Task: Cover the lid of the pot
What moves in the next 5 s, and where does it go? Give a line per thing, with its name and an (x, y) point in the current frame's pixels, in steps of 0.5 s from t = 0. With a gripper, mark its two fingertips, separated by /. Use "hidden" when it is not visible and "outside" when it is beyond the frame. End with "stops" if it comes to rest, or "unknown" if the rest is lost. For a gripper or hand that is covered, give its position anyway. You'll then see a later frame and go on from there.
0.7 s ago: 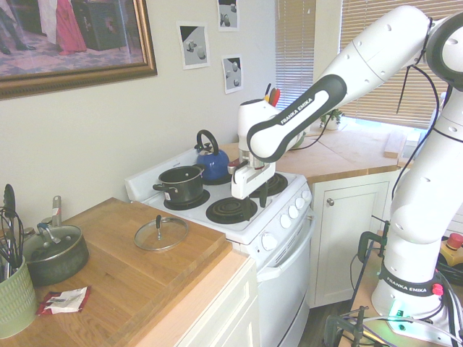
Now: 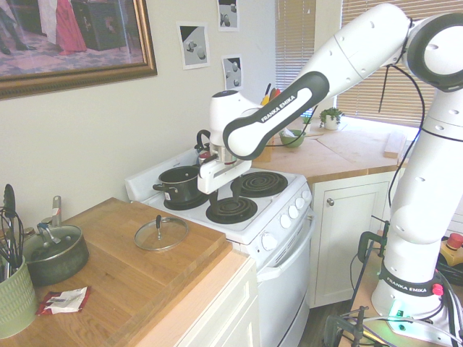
glass pot lid with black handle: (161, 233) (161, 233) (161, 233) (161, 233) (162, 233) (163, 232) (165, 229) (163, 216) (169, 192) (174, 171) (176, 166)
robot gripper: (216, 213)/(236, 202) (192, 217)/(216, 208) (169, 222)/(196, 214) (151, 226)/(179, 220) (154, 227)/(174, 222) (157, 227)/(170, 225) (161, 225)/(167, 224) (159, 211)/(165, 210) (164, 186)/(170, 185) (170, 165)/(175, 164) (172, 161)/(176, 160)

